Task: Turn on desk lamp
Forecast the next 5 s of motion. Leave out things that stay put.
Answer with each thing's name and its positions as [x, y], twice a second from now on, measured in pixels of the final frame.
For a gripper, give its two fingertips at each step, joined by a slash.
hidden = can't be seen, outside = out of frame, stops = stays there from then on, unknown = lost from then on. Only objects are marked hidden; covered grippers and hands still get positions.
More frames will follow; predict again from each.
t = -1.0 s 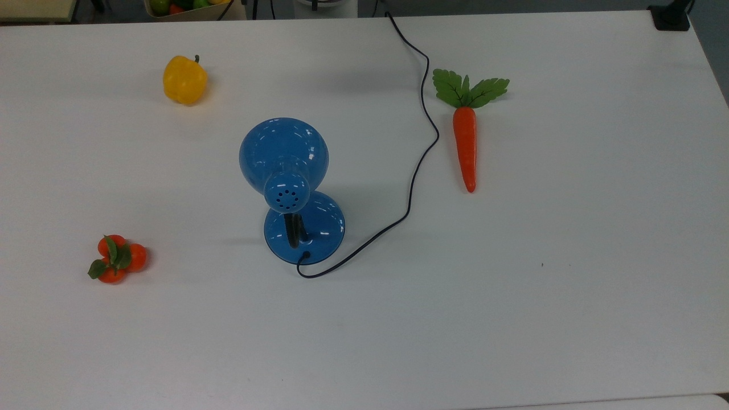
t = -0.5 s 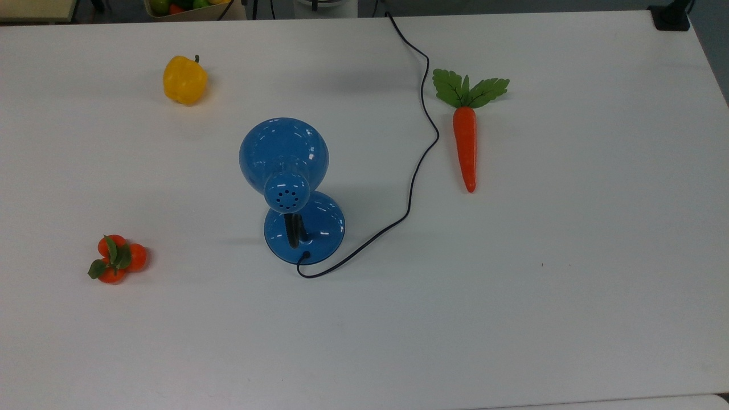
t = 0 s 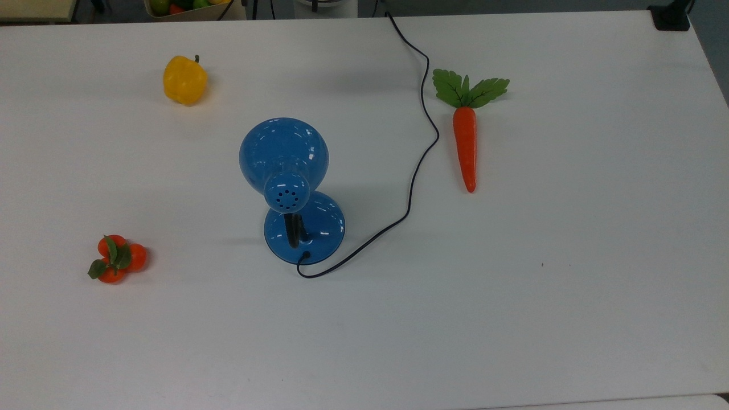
black two-finger gripper: [244, 3]/[314, 9] [260, 12]/[300, 15] [274, 16]/[287, 17] [282, 36]/[288, 36] [289, 84]/[294, 84] [292, 128]/[298, 128] [296, 164]/[301, 164] [298, 185]/[303, 185] [299, 195]/[304, 195] [300, 200]/[305, 200] [301, 201]/[305, 201]

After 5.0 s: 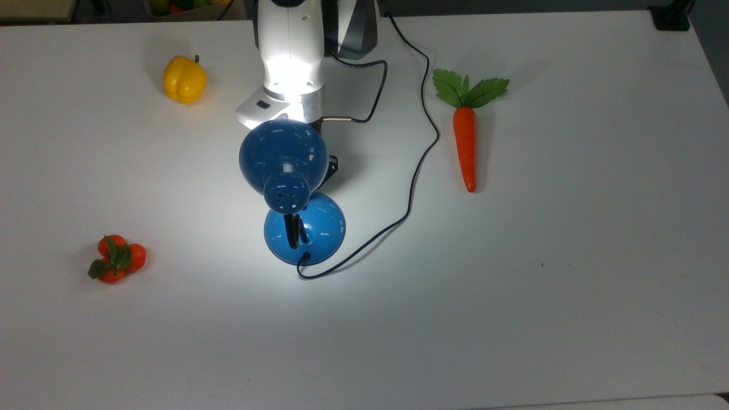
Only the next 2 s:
black two-finger gripper: [301, 202]/[305, 202] [298, 182]/[302, 182] [292, 119]/[298, 119] [285, 52]/[292, 52] [281, 27]/[294, 28]

